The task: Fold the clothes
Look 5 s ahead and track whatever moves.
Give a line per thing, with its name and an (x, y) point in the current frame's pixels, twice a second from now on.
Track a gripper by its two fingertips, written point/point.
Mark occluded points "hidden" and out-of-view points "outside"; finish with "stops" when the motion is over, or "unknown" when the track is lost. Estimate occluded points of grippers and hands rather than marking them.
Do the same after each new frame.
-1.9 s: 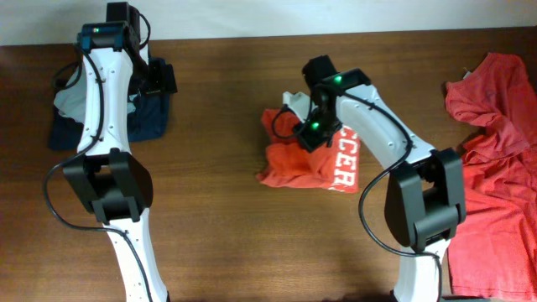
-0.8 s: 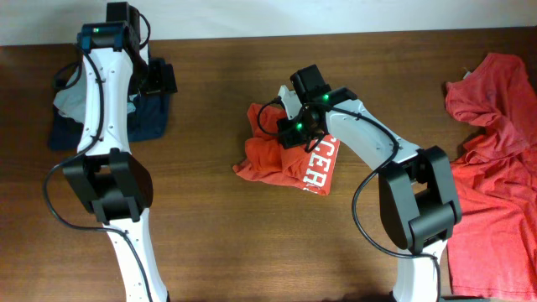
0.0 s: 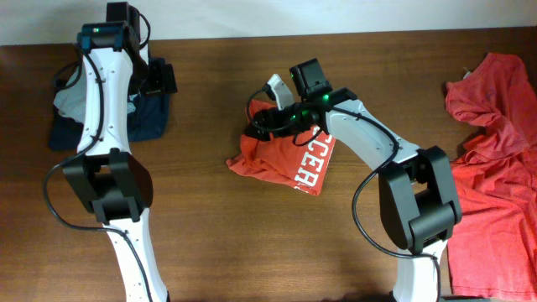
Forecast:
robot's left gripper: (132, 101)/(171, 93) (131, 90)/(170, 81) (160, 73)/(194, 63) (261, 84)/(261, 84) (257, 112)/(269, 115) (259, 129)/(269, 132) (258, 123)/(278, 129) (261, 118)/(276, 123) (259, 133)/(274, 137) (266, 139)/(271, 141) (271, 127)/(272, 127)
robot's right gripper: (246, 132)/(266, 128) (305, 102)/(324, 110) (384, 101)/(402, 122) (401, 112)/(426, 132) stops

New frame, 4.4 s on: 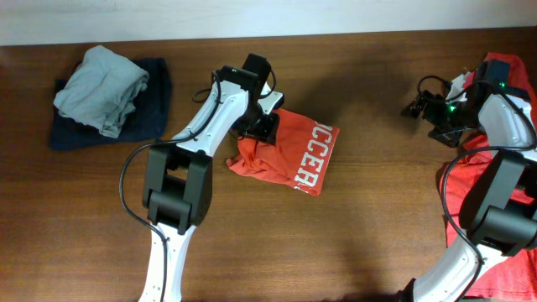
red shirt with white lettering: (285, 148) (280, 144) (274, 139) (266, 136) (263, 134) (260, 130) (250, 118) (246, 116) (254, 121) (278, 122) (306, 122)
robot's left gripper: (261, 138)/(273, 141) (271, 135)/(271, 135) (256, 117)/(257, 118) (247, 116)/(248, 116) (247, 114)/(247, 114) (246, 109)/(247, 109) (250, 87)/(250, 87) (249, 81)/(249, 81) (306, 83)/(307, 83) (353, 78)/(354, 78) (315, 78)/(315, 79)
robot's right gripper: (402, 113)/(428, 133) (402, 113)/(428, 133) (402, 113)/(428, 133) (402, 113)/(428, 133) (408, 92)/(434, 110) (392, 108)/(392, 108) (360, 120)/(360, 120) (350, 127)/(350, 127) (380, 134)/(380, 134) (402, 138)/(402, 138) (402, 138)/(402, 138)

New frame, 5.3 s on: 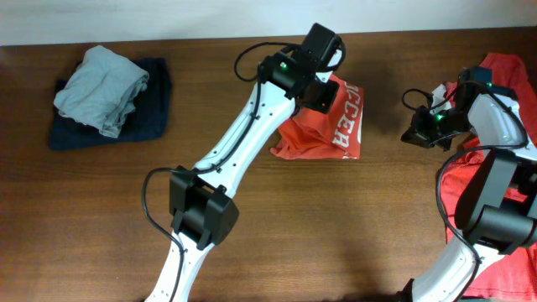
red shirt with white lettering: (323, 122) (326, 118) (331, 117) (333, 122) (327, 126) (326, 128) (319, 128) (311, 128) (300, 123) (287, 119) (282, 118)
robot's left gripper: (319, 95)/(320, 95) (335, 88)/(335, 88) (380, 81)/(381, 81) (374, 102)/(375, 103) (349, 104)/(350, 104) (319, 113)/(320, 113) (298, 118)/(298, 118) (292, 111)/(293, 111) (280, 101)/(281, 101) (267, 99)/(268, 99) (267, 88)/(268, 88)
robot's right gripper: (402, 138)/(402, 138) (404, 139)/(404, 139) (404, 139)/(404, 139) (404, 139)/(404, 139) (405, 140)/(405, 140) (406, 140)/(406, 140) (408, 142)/(408, 142) (389, 136)/(389, 136) (372, 132)/(372, 132) (364, 127)/(364, 127) (363, 128)/(363, 128)

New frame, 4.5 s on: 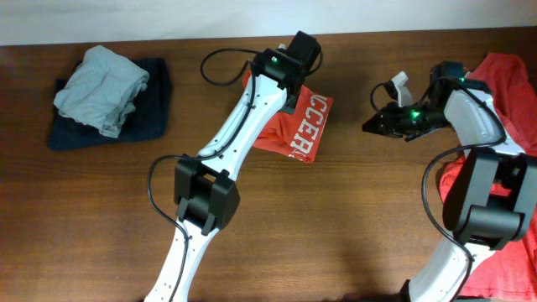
red shirt with white lettering: (287, 119) (282, 118) (278, 117) (274, 116) stops
robot's left gripper: (267, 99)/(268, 99) (267, 88)/(268, 88) (245, 95)/(246, 95) (250, 110)/(250, 110) (230, 94)/(256, 100) (244, 96)/(244, 96) (254, 105)/(254, 105) (251, 119)/(251, 119) (247, 88)/(247, 88) (260, 89)/(260, 89) (267, 93)/(267, 93)
robot's right gripper: (364, 127)/(364, 127) (363, 128)/(363, 128) (364, 129)/(364, 129) (363, 129)/(363, 129) (343, 120)/(344, 120) (300, 99)/(300, 99) (297, 101)/(298, 101) (296, 108)/(296, 107) (300, 101)/(300, 101) (290, 120)/(290, 120) (282, 151)/(282, 151)

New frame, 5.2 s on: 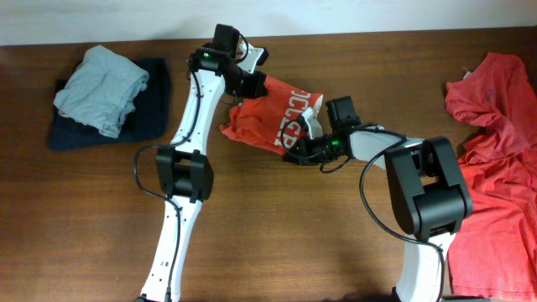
robot's left gripper: (267, 91)/(267, 91) (264, 73)/(264, 73) (261, 82)/(261, 82) (255, 80)/(255, 80) (252, 97)/(252, 97) (251, 124)/(251, 124) (245, 107)/(245, 107) (248, 120)/(248, 120) (249, 139)/(249, 139) (242, 98)/(243, 98) (228, 83)/(249, 82)
robot's right gripper: (284, 158)/(284, 158) (276, 131)/(276, 131) (280, 146)/(280, 146) (277, 144)/(277, 144) (310, 102)/(310, 102) (312, 110)/(312, 110) (313, 109)/(313, 109) (313, 109)/(313, 109) (313, 110)/(313, 110) (314, 112)/(314, 112) (304, 105)/(305, 105)

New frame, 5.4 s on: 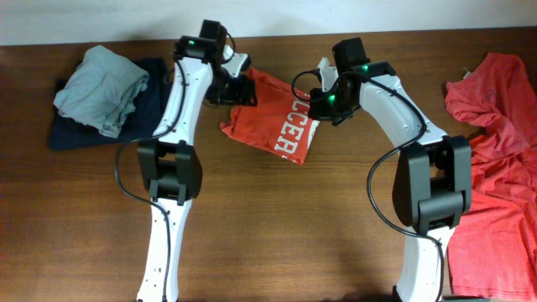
red shirt with white lettering: (273, 117) (273, 117) (273, 118) (273, 118) (274, 119) (278, 116) (252, 81) (169, 35) (101, 40) (103, 59) (112, 65)
robot's left gripper: (236, 103)/(258, 104) (238, 107)/(261, 109) (241, 108)/(267, 111) (245, 113)/(271, 118) (262, 120)/(263, 120) (261, 112)/(264, 113) (250, 78)/(254, 79) (154, 27)/(159, 26) (77, 35)/(80, 32) (94, 59)/(97, 55) (97, 75)/(100, 71)
robot's right gripper: (308, 114)/(309, 114) (293, 115)/(293, 115) (291, 124)/(291, 124) (291, 123)/(291, 123) (291, 124)/(291, 124) (319, 93)/(332, 93) (370, 80)/(406, 90) (374, 80)/(410, 91) stops

